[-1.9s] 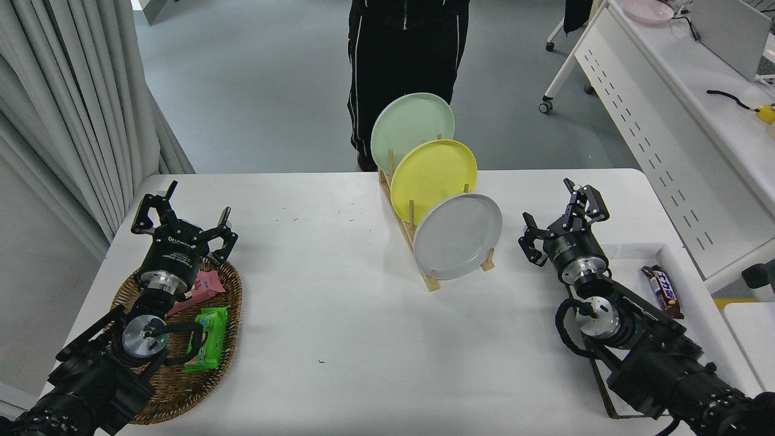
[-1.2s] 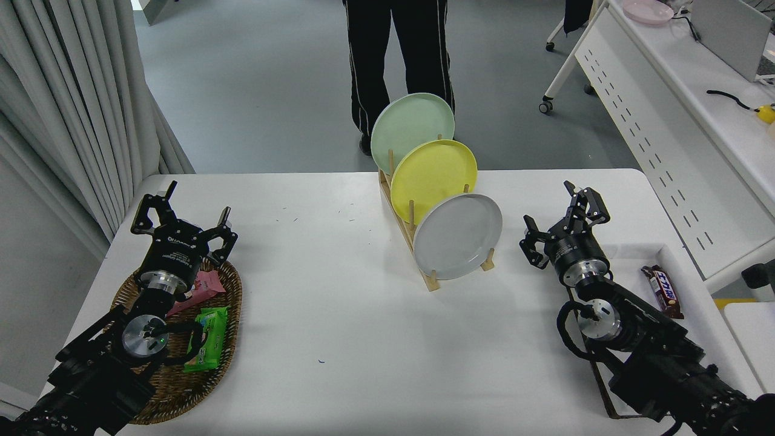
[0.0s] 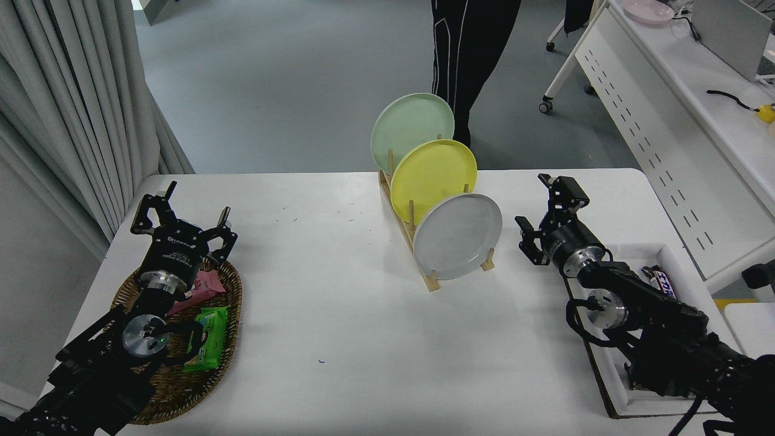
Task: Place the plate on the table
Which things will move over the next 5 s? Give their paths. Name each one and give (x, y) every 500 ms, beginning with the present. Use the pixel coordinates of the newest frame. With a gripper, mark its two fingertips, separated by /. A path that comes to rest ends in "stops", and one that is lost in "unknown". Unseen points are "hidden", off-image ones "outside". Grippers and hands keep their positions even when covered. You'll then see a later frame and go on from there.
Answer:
right gripper: (516, 217)/(539, 174) (510, 217)/(518, 172) (498, 254)/(494, 205) (489, 241)/(485, 189) (477, 231)/(477, 180) (469, 217)/(471, 173) (462, 220)/(463, 178) (456, 220)/(458, 182) (450, 213)/(452, 181) (449, 206)/(452, 181) (449, 204)/(451, 184)

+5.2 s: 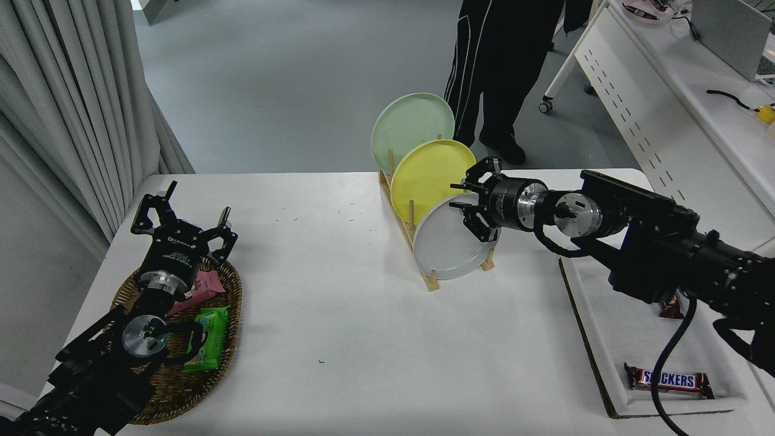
grey plate: (458, 236) (458, 236) (457, 236) (455, 237) (445, 233) (431, 221) (406, 222) (401, 252) (408, 328) (393, 352) (392, 365)
right gripper: (449, 203)/(451, 185) (448, 201)/(449, 185) (452, 199)/(452, 188) (451, 198)/(451, 191) (447, 191)/(447, 185) (436, 175)/(436, 168) (418, 171)/(419, 163) (419, 201)/(421, 194) (427, 281)/(427, 276) (416, 306)/(415, 301) (417, 319)/(415, 314)

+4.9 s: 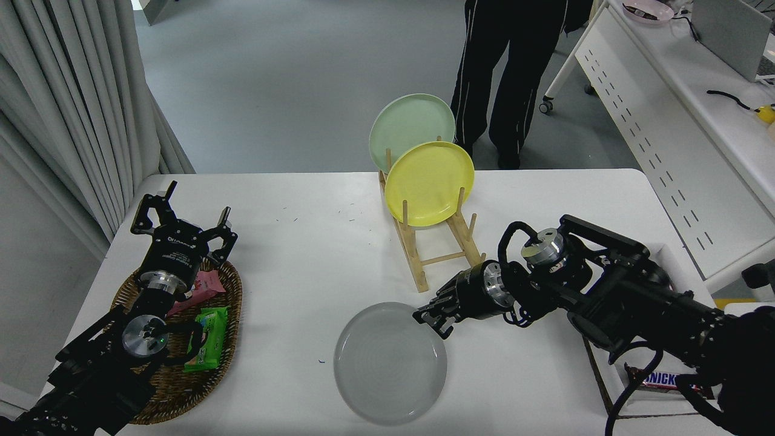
grey plate: (390, 363) (401, 369) (403, 373) (408, 372) stops
right gripper: (415, 317)/(413, 312) (425, 326)/(423, 321) (427, 329)/(425, 324) (431, 329)/(429, 325) (431, 328)/(429, 323) (430, 325)/(428, 320) (420, 328)/(436, 299) (392, 311)/(411, 269) (378, 266)/(397, 215) (399, 213)/(430, 167) (435, 188)/(475, 148)

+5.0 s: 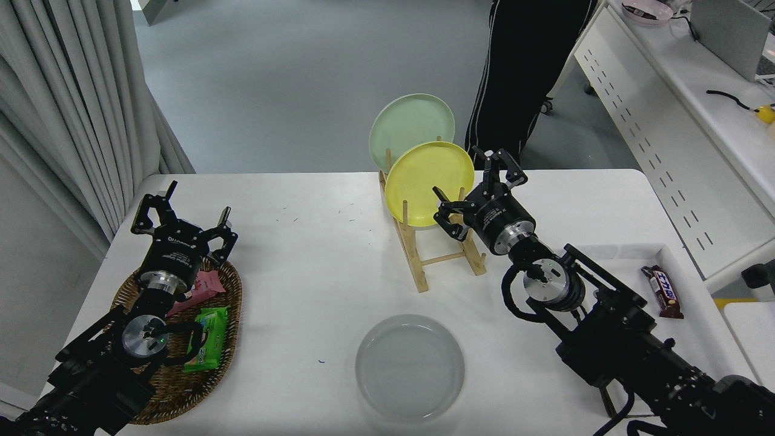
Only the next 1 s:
right gripper: (434, 188)/(475, 148) (478, 213)/(511, 173) (500, 224)/(537, 187)

